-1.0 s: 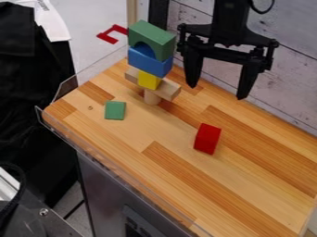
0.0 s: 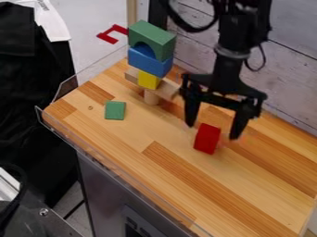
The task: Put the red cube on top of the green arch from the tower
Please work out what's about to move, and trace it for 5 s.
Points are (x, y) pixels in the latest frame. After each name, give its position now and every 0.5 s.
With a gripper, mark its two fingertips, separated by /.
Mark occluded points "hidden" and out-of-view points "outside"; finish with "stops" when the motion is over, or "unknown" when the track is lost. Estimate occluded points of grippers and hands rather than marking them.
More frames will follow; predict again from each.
red cube: (208, 139) (208, 139) (208, 139) (203, 110) (197, 62) (186, 21) (160, 7) (148, 7) (145, 17) (151, 22) (154, 23)
black robot gripper: (190, 126)/(233, 139) (187, 135)/(229, 146) (184, 140)/(223, 150) (181, 114)/(217, 124) (177, 67)/(209, 75) (168, 26)/(198, 33) (142, 11)/(170, 17) (130, 11)/(157, 18) (126, 22)/(154, 28) (131, 29)/(160, 34) (127, 31)/(165, 39)

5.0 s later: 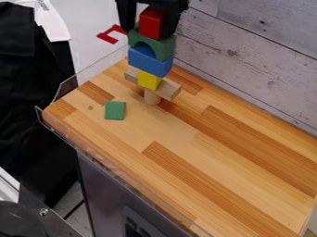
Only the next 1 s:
black robot gripper: (127, 31)/(165, 39) outside (115, 33)/(164, 43)

